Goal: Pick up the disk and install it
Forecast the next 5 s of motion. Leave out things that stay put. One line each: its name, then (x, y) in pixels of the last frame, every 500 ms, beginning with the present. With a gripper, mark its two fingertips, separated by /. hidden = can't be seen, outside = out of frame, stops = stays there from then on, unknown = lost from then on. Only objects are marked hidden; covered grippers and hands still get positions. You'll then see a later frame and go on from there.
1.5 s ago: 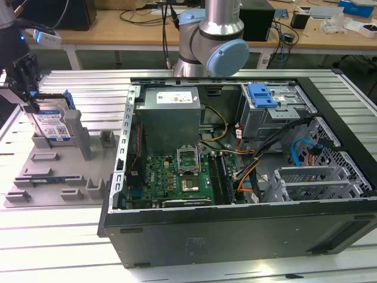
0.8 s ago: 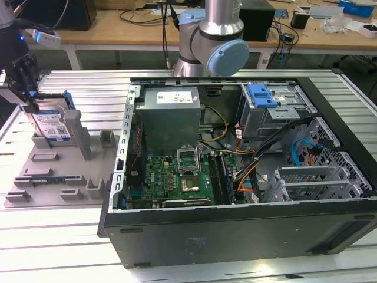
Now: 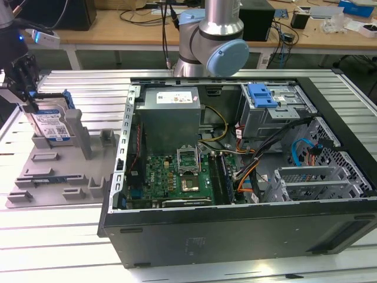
hard disk in blue caddy: (53, 119) (53, 119) (53, 119) (51, 115) (49, 110) (46, 102) (43, 94) (41, 86) (38, 79) (35, 72) (31, 64)
gripper: (36, 107)/(32, 114) (36, 107)/(32, 114) (36, 106)/(31, 114) (35, 105)/(31, 112) (32, 97)/(27, 105) (26, 83)/(21, 90) (24, 78)/(19, 85) (21, 71)/(15, 78) (17, 63)/(11, 70) (13, 55)/(6, 62) (8, 47)/(2, 53)

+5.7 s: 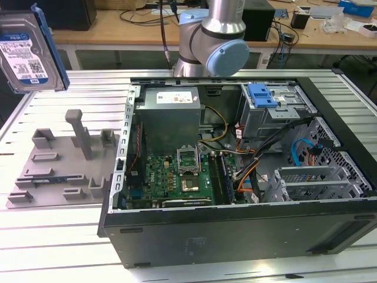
hard disk in blue caddy: (26, 51) (23, 44) (20, 37) (18, 31) (18, 31) (19, 31) (23, 32) (29, 34) (37, 36) (47, 39) (58, 43)
gripper: (1, 33)/outside outside outside outside outside outside outside (4, 14)/outside (11, 16)/(3, 22) (21, 19)/(14, 26) (32, 22)/(25, 29)

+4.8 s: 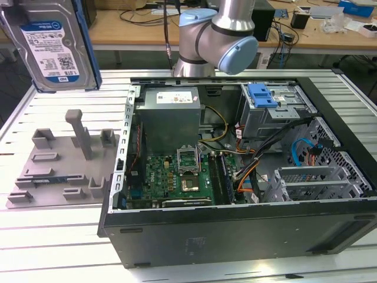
hard disk in blue caddy: (53, 41) (66, 46) (78, 50) (93, 55) (112, 60) (131, 65) (149, 70) (167, 75) (184, 80) (206, 85) (241, 92)
gripper: (28, 21)/(21, 27) (42, 25)/(36, 32) (57, 29)/(52, 36) (69, 32)/(64, 40) (85, 36)/(80, 44) (103, 40)/(99, 48) (121, 43)/(119, 52) (142, 48)/(142, 58) (158, 53)/(158, 63) (180, 58)/(182, 69) (213, 64)/(218, 75)

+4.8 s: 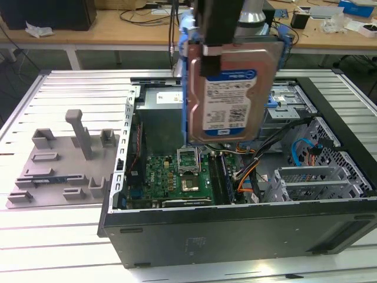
hard disk in blue caddy: (229, 90) (259, 96) (285, 100) (304, 104) (304, 104) (304, 104) (305, 104) (306, 103) (306, 103) (306, 103) (303, 101)
gripper: (205, 62)/(209, 74) (235, 67)/(241, 79) (262, 71)/(270, 84) (281, 73)/(291, 86) (281, 73)/(291, 86) stops

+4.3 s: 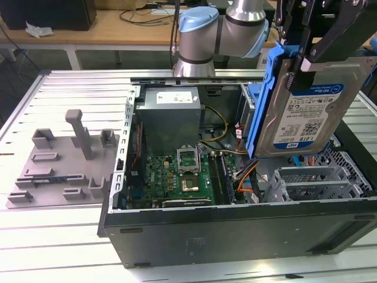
hard disk in blue caddy: (307, 103) (304, 102) (302, 100) (299, 99) stops
gripper: (284, 73)/(294, 86) (284, 73)/(293, 86) (283, 72)/(291, 85) (278, 69)/(285, 82) stops

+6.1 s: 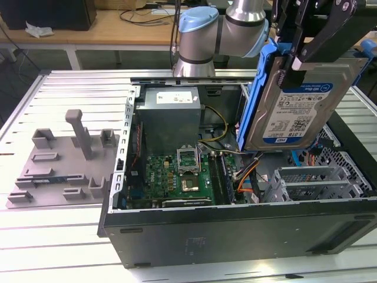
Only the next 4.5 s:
hard disk in blue caddy: (299, 100) (301, 100) (303, 101) (305, 102) (309, 102) (317, 103) (328, 104) (333, 105) (339, 107) (345, 110)
gripper: (276, 70)/(285, 83) (277, 71)/(286, 85) (278, 71)/(287, 85) (281, 71)/(290, 85) (288, 72)/(297, 85) (298, 72)/(307, 86) (307, 73)/(317, 87) (313, 74)/(324, 88) (319, 75)/(330, 89) (326, 79)/(338, 93)

